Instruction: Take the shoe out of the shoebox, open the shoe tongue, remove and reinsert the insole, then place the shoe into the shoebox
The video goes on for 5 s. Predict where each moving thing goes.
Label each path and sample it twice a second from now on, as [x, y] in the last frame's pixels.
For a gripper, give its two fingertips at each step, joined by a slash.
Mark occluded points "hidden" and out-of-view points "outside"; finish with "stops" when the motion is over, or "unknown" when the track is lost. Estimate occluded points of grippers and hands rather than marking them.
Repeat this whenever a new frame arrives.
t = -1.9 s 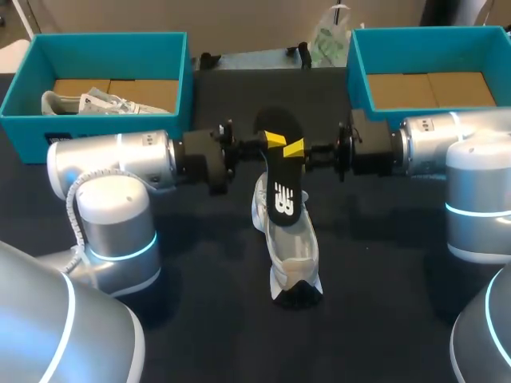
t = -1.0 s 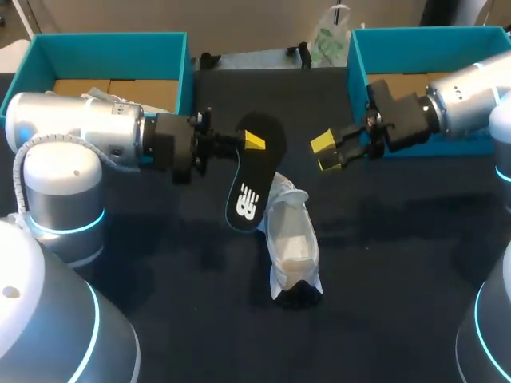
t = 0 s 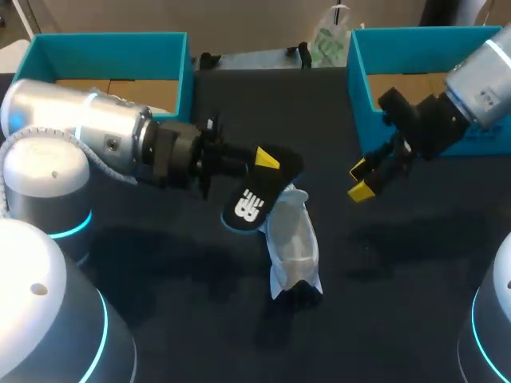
black insole with white logo: [263, 187] [261, 201] [262, 220] [266, 229] [270, 238] [270, 245] [269, 253] [268, 259] [269, 259] [267, 259] [275, 263]
robot's left gripper: [277, 168]/[276, 171] [274, 185]/[274, 189] [279, 222]/[278, 225] [280, 237]/[280, 240] [287, 241]/[286, 245] [286, 246]/[286, 249] [287, 250]/[286, 254] [286, 254]/[286, 257] stops
robot's right gripper: [352, 198]/[353, 179] [356, 214]/[358, 187] [350, 243]/[348, 207] [345, 254]/[341, 217] [337, 272]/[326, 233] [331, 268]/[320, 230] [325, 264]/[315, 228] [327, 268]/[321, 231] [326, 271]/[320, 233] stops

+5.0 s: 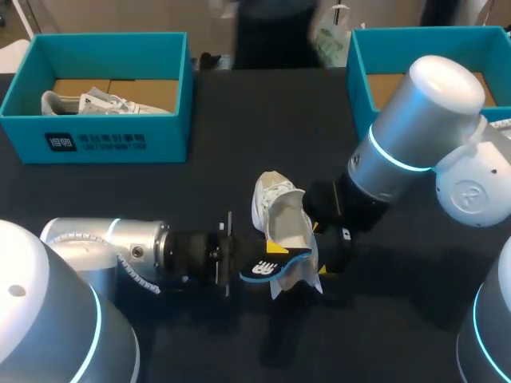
black insole with white logo: [275, 263] [283, 257] [290, 255] [287, 256] [284, 256] [286, 251] [289, 247] [292, 244] [294, 244] [294, 249] [294, 242]
robot's left gripper: [288, 255]/[288, 258] [298, 251]/[298, 254] [303, 251]/[303, 254] [298, 254]/[298, 257] [294, 254]/[294, 257] [294, 247]/[294, 250] [293, 245]/[293, 248] [292, 244]/[291, 247] [294, 241]/[294, 244] [297, 237]/[296, 249] [301, 239]/[300, 249]

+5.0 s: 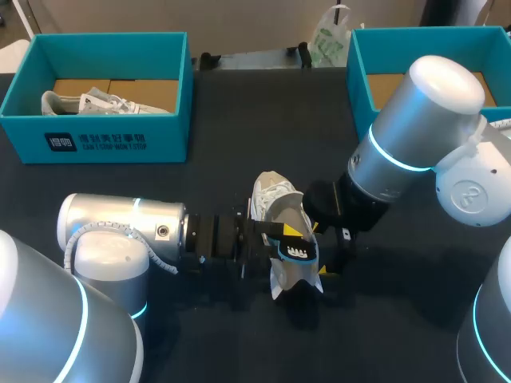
black insole with white logo: [294, 242] [295, 236] [292, 238] [291, 231] [291, 231] [291, 229] stops

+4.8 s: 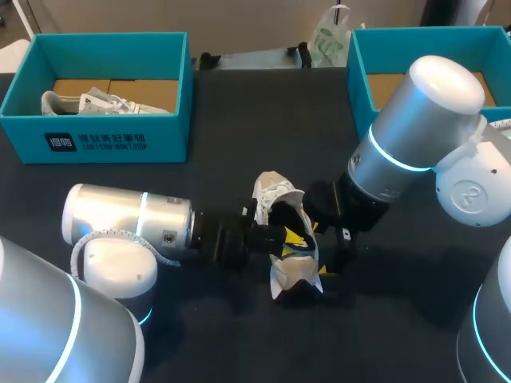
robot's left gripper: [302, 244]/[301, 247] [303, 240]/[303, 242] [298, 235]/[295, 254] [298, 248]/[297, 250] [301, 238]/[298, 248] [290, 239]/[283, 257] [276, 238]/[266, 254] [257, 221]/[244, 234] [241, 200]/[225, 210] [242, 192]/[224, 198] [251, 186]/[250, 186]
robot's right gripper: [324, 273]/[318, 236] [324, 273]/[318, 236] [324, 273]/[318, 236] [324, 273]/[318, 236] [324, 273]/[318, 236] [324, 273]/[318, 236] [335, 263]/[330, 226] [382, 253]/[374, 218] [389, 250]/[382, 215] [425, 249]/[421, 215] [426, 251]/[423, 216]

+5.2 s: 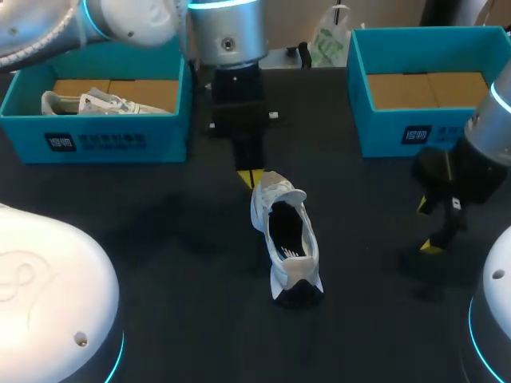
robot's left gripper: [253, 186]/[252, 186] [268, 197]/[267, 197] [282, 207]/[282, 207] [284, 219]/[283, 219] [282, 233]/[282, 233] [275, 244]/[274, 244] [276, 257]/[275, 257] [276, 252]/[275, 252] [280, 256]/[279, 256] [285, 259]/[284, 259] [295, 277]/[295, 277]

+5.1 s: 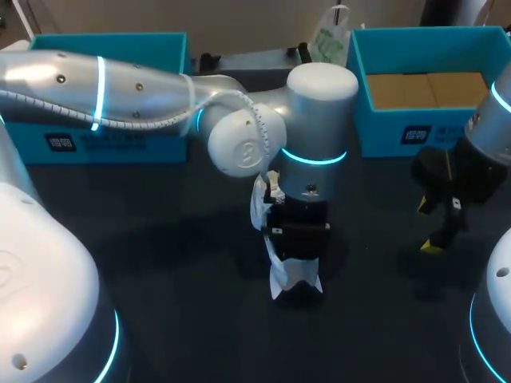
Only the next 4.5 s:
robot's left gripper: [294, 274]/[293, 274] [293, 267]/[293, 267] [296, 274]/[295, 274] [291, 243]/[290, 243] [289, 239]/[289, 239] [297, 240]/[281, 243] [309, 237]/[268, 245] [309, 234]/[266, 242] [306, 227]/[264, 236] [309, 227]/[266, 235]

